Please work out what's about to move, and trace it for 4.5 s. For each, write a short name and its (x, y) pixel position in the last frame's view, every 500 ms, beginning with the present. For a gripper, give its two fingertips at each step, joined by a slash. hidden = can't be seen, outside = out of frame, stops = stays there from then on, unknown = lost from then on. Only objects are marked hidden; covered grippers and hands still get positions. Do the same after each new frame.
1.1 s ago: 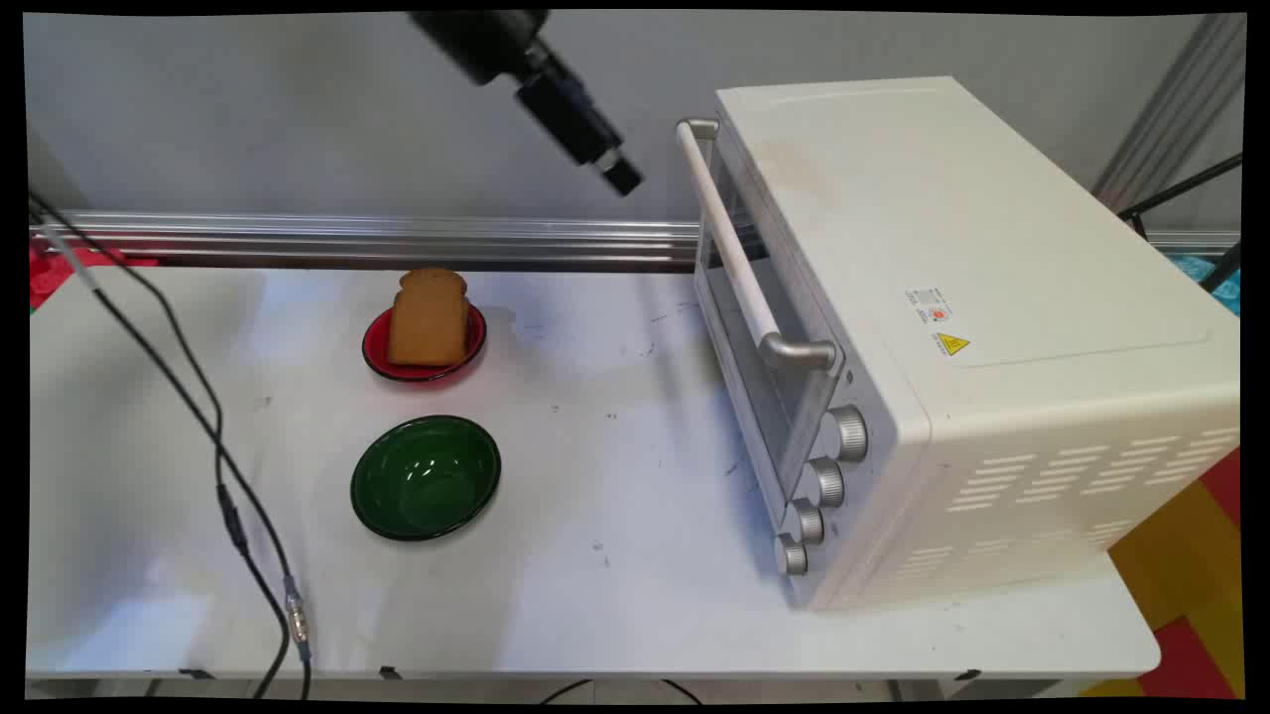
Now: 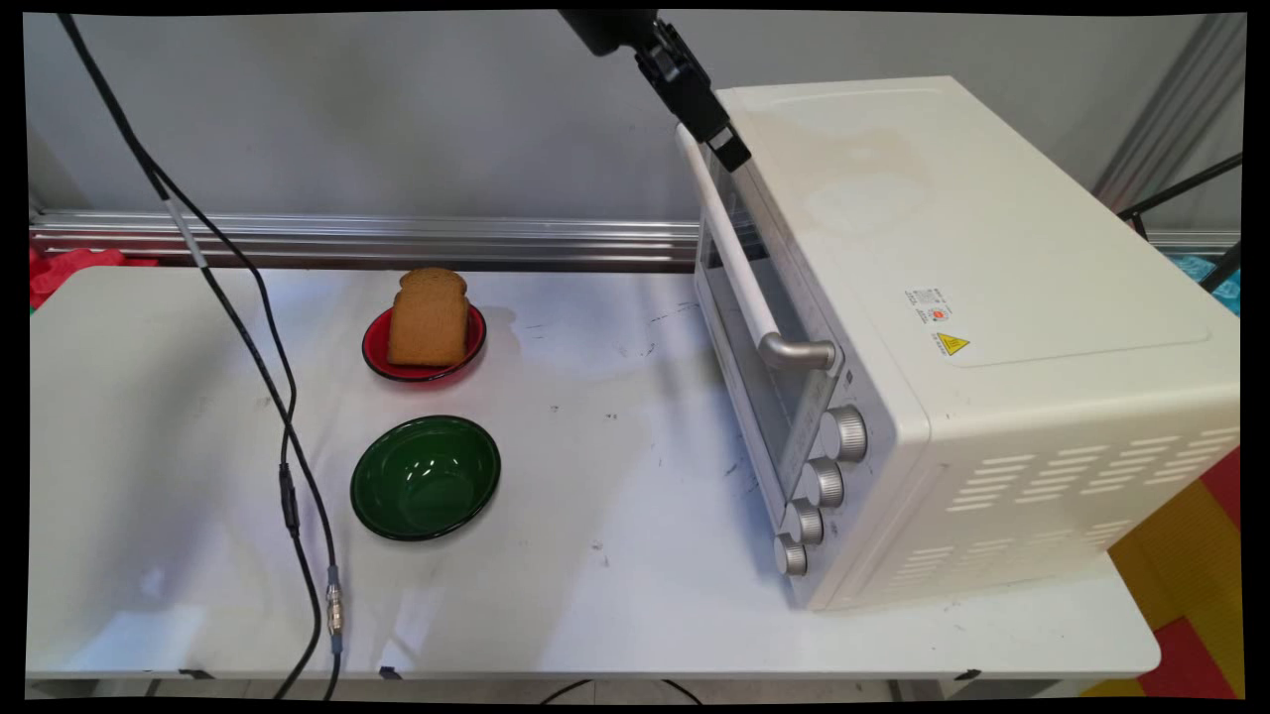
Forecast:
white oven door with glass and handle: (754, 311) (754, 311) (754, 311) (753, 311) (737, 313) (720, 314) (703, 319) (683, 327) (662, 338) (647, 351)
black robot gripper: (736, 167)/(742, 159) (734, 178)/(740, 170) (737, 201)/(743, 193) (742, 217)/(748, 209) (716, 235)/(721, 227) (689, 253)/(695, 245) (663, 276)/(668, 268) (640, 307)/(642, 297) (608, 330)/(610, 320) (580, 345)/(583, 335)

